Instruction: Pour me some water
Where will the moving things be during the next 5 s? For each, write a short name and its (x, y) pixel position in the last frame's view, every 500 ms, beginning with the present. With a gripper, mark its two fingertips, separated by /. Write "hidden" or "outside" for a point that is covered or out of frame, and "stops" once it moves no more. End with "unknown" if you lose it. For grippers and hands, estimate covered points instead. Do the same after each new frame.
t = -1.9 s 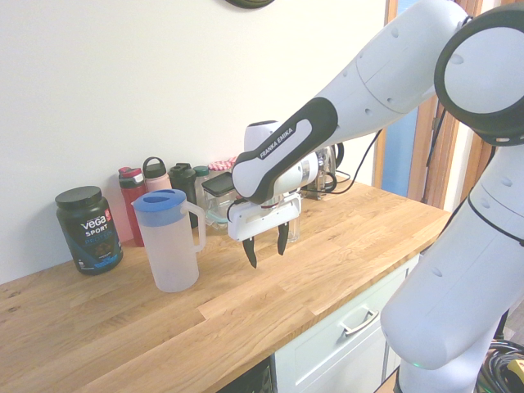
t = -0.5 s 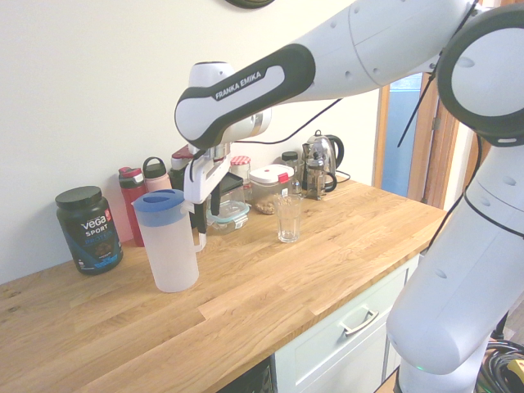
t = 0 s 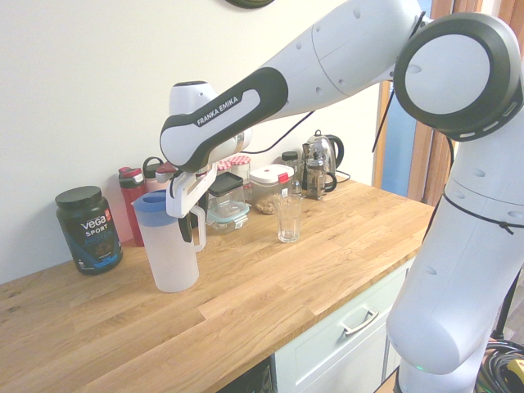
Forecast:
translucent pitcher with blue lid: (169, 241) (169, 241) (169, 241) (169, 238) (188, 210) (228, 169) (268, 152) (307, 136) (329, 148) (329, 171) (329, 181)
robot gripper: (188, 242)/(203, 222) (187, 241)/(201, 221) (189, 239)/(196, 228) (192, 233)/(196, 228) (211, 205)/(215, 200) (251, 163)/(255, 159) (291, 145)/(294, 142) (329, 128)/(332, 125) (350, 135)/(352, 131) (347, 156)/(348, 152) (345, 163)/(345, 159)

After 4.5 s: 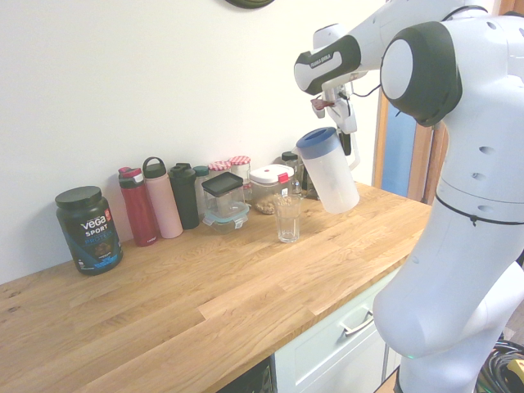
translucent pitcher with blue lid: (329, 170) (329, 180) (329, 190) (329, 193) (327, 181) (326, 169) (299, 141) (219, 117) (158, 138) (159, 173) (192, 211)
robot gripper: (347, 156)/(348, 151) (345, 163)/(345, 159) (343, 170)/(342, 166) (340, 171)/(340, 167) (337, 161)/(337, 157) (333, 151)/(333, 147) (308, 119)/(310, 116) (235, 88)/(240, 86) (173, 113)/(182, 109) (169, 155)/(181, 150) (201, 202)/(214, 198)

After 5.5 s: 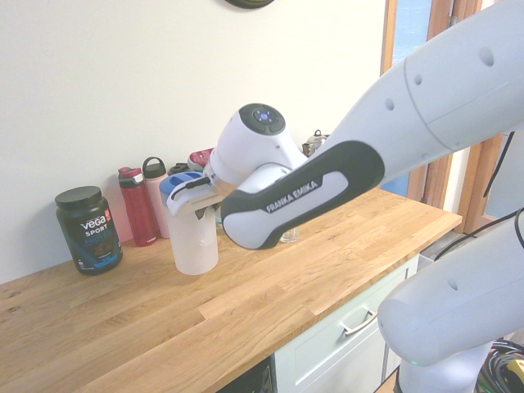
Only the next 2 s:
translucent pitcher with blue lid: (191, 223) (189, 235) stops
robot gripper: (199, 219)/(212, 214) (196, 232)/(213, 228) (197, 237)/(219, 230) (199, 240)/(225, 233) (200, 243)/(229, 234)

